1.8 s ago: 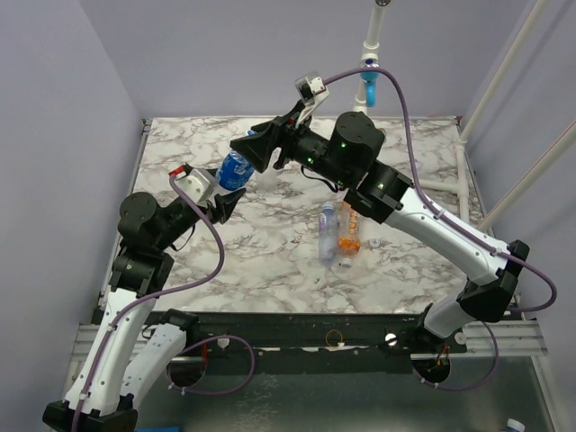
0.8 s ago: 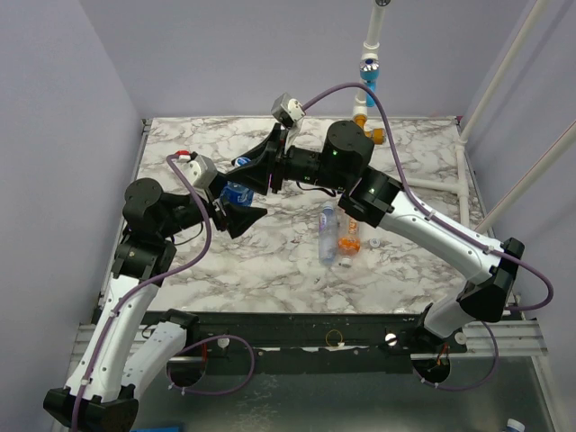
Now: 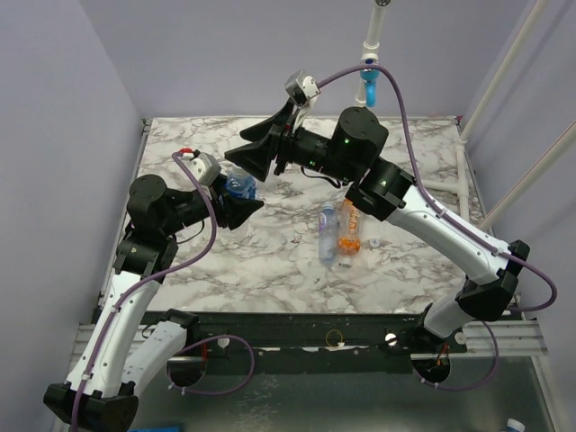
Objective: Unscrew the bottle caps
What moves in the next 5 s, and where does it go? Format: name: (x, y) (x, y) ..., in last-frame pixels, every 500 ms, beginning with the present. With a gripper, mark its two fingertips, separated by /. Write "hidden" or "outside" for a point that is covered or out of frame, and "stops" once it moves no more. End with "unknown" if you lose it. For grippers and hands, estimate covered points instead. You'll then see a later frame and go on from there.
blue-label plastic bottle: (239, 191) (234, 186) (233, 186) (234, 184) (239, 194) (244, 203) (239, 187) (234, 178) (236, 185) (245, 208) (242, 202)
robot's left gripper: (252, 185)/(263, 200) (246, 178)/(259, 192) (245, 177)/(258, 191) (244, 175)/(258, 189) (253, 182)/(264, 198) (268, 207)/(269, 227) (251, 174)/(263, 189) (245, 170)/(259, 184) (246, 172)/(260, 186) (267, 208)/(268, 228) (261, 193)/(268, 211)
robot's right gripper: (226, 153)/(239, 134) (221, 152)/(234, 138) (219, 157)/(232, 142) (220, 157)/(228, 148) (227, 166)/(232, 158) (235, 197)/(232, 180) (232, 141)/(250, 120) (221, 151)/(238, 134) (222, 151)/(228, 145) (236, 196)/(234, 184) (232, 168)/(244, 140)

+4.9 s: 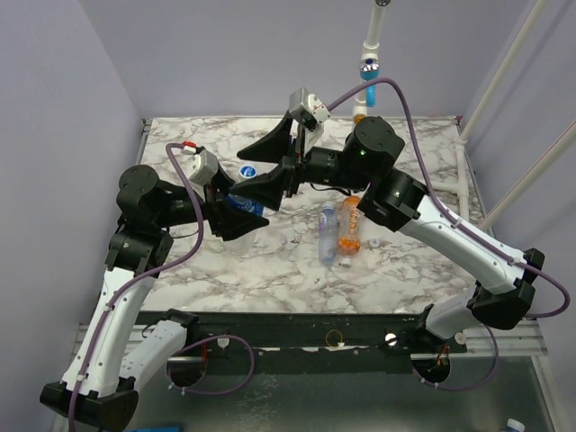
blue-label plastic bottle: (244, 206) (235, 183) (233, 180) (236, 188) (245, 215) (242, 194) (234, 179) (236, 185) (244, 220) (242, 193) (235, 182)
white cap with blue top: (248, 172) hidden hidden hidden (250, 184) (247, 166) hidden (239, 153) (249, 190) hidden hidden
robot's left gripper: (265, 199)/(269, 218) (247, 174)/(260, 189) (244, 172)/(257, 186) (247, 175)/(260, 190) (269, 216)/(268, 237) (258, 185)/(267, 202) (245, 170)/(258, 184) (250, 177)/(262, 192) (268, 220)/(266, 240) (258, 186)/(267, 202) (245, 175)/(259, 189)
robot's right gripper: (231, 185)/(238, 153) (225, 149)/(241, 132) (220, 151)/(233, 139) (222, 153)/(228, 146) (240, 202)/(238, 190) (235, 155)/(250, 131) (223, 151)/(236, 139) (227, 157)/(233, 149) (238, 204)/(236, 192) (231, 153)/(250, 132) (223, 148)/(241, 134)

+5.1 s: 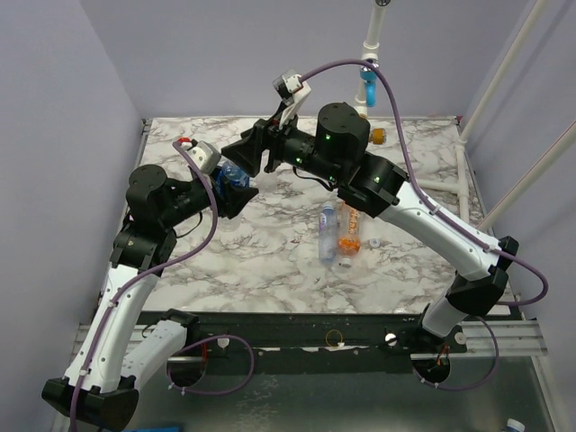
blue-label plastic bottle: (233, 180) (233, 180) (236, 185) (238, 190) (237, 191) (239, 196) (245, 208) (245, 211) (241, 196) (244, 199) (260, 198)
white cap with blue top: hidden hidden hidden hidden hidden hidden (254, 178) (282, 203) (357, 252) (370, 256) (369, 252)
robot's left gripper: (244, 174)/(258, 188) (243, 174)/(257, 188) (265, 203)/(269, 223) (263, 197)/(269, 215) (250, 181)/(261, 198) (248, 181)/(260, 197) (269, 217)/(269, 237) (265, 205)/(269, 224) (255, 189)/(265, 206) (255, 191)/(264, 207) (240, 184)/(262, 210)
robot's right gripper: (222, 150)/(239, 136) (222, 152)/(229, 147) (235, 192)/(235, 180) (230, 186)/(241, 146) (222, 168)/(240, 146) (227, 162)/(233, 154) (239, 204)/(238, 191) (240, 187)/(251, 145) (232, 171)/(253, 144) (230, 177)/(235, 169) (242, 177)/(249, 169)

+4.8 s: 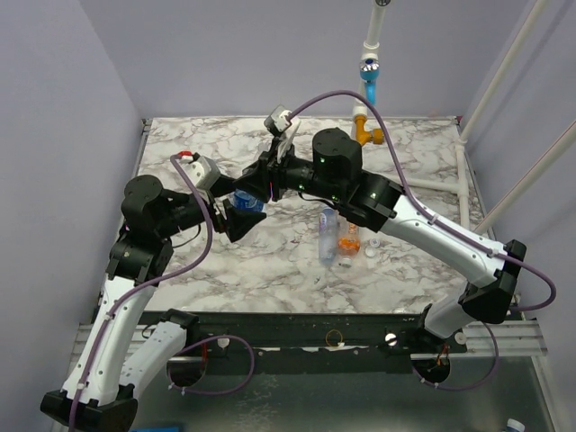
blue-label plastic bottle: (248, 202) (286, 190) (298, 173) stops
clear Ganten bottle with red lettering: (328, 234) (328, 234) (328, 234) (328, 234) (328, 234) (328, 234) (328, 234) (325, 234) (314, 237) (305, 232) (285, 175)
white cap with red logo: (328, 205) (328, 205) (328, 205) (328, 205) (328, 205) (328, 205) hidden hidden hidden (299, 204) (281, 132)
robot's left gripper: (247, 184)/(266, 213) (226, 190)/(252, 211) (226, 193)/(252, 214) (225, 191)/(252, 211) (225, 191)/(251, 212) (227, 192)/(253, 214) (230, 189)/(255, 210) (231, 190)/(256, 210) (236, 192)/(260, 212) (239, 193)/(262, 211) (251, 183)/(269, 204)
robot's right gripper: (236, 180)/(243, 171) (273, 166)/(281, 159) (289, 151)/(298, 146) (289, 152)/(298, 147) (285, 156)/(305, 148) (285, 151)/(315, 140) (299, 204)/(329, 198) (306, 232)/(334, 228) (305, 236)/(323, 234) (296, 231)/(310, 228) (277, 180)/(289, 172)

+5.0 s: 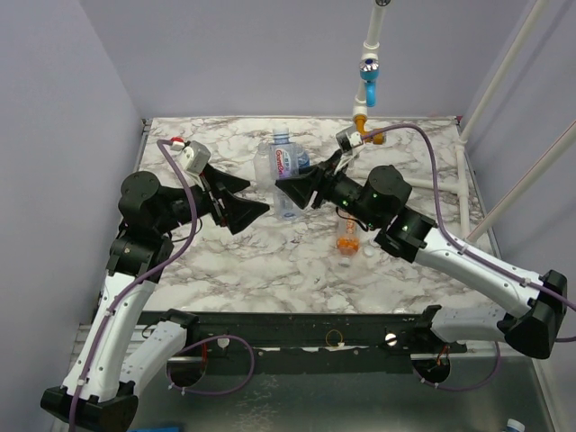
clear Ganten bottle with red lettering: (284, 175) (260, 154) (243, 164) (245, 172) (247, 180) (249, 188) (246, 199) (244, 191) stops
white cap with red logo: (281, 131) (262, 106) (248, 121) (254, 130) (258, 138) (261, 151) (255, 165) hidden hidden hidden hidden
robot's left gripper: (251, 183)/(269, 204) (254, 186)/(269, 209) (256, 184)/(266, 197) (259, 189)/(266, 202) (260, 196)/(267, 211) (257, 191)/(269, 223) (263, 194)/(268, 209) (258, 191)/(265, 206) (255, 187)/(263, 202) (255, 187)/(263, 202) (263, 195)/(268, 210)
robot's right gripper: (278, 180)/(290, 172) (253, 161)/(264, 151) (236, 175)/(247, 164) (230, 155)/(257, 132) (221, 158)/(248, 137) (229, 170)/(244, 155) (225, 181)/(238, 164) (234, 156)/(252, 140) (239, 166)/(253, 155) (238, 163)/(248, 156) (242, 173)/(246, 162)

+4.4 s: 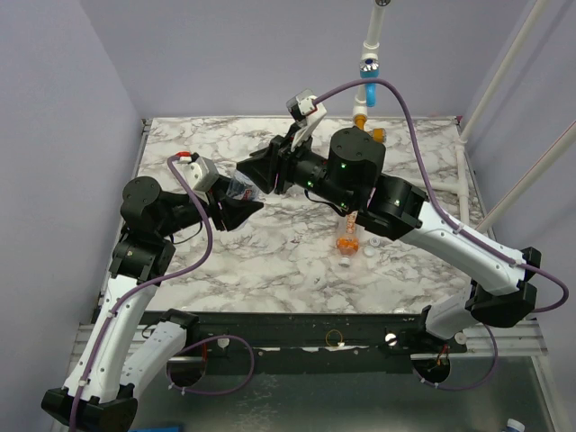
clear Ganten bottle with red lettering: (243, 188) (246, 190) (248, 192) (248, 183) (242, 176) (240, 176) (250, 194) (252, 192) (247, 183) (256, 186) (275, 196)
white cap with red logo: hidden hidden (259, 161) hidden hidden hidden (263, 167) hidden (275, 231) (269, 232) (265, 239)
robot's left gripper: (255, 187)/(263, 202) (260, 191)/(266, 205) (268, 203)/(269, 220) (262, 180)/(269, 195) (253, 169)/(262, 182) (251, 170)/(261, 183) (266, 189)/(271, 204) (271, 195)/(272, 210) (260, 177)/(268, 190) (258, 176)/(266, 189) (243, 178)/(265, 202)
robot's right gripper: (239, 164)/(248, 157) (240, 165)/(246, 156) (244, 192)/(248, 162) (234, 139)/(260, 116) (237, 143)/(258, 129) (231, 147)/(240, 140) (239, 172)/(243, 161) (242, 188)/(247, 154) (235, 144)/(259, 120) (242, 154)/(249, 147) (255, 166)/(263, 159)

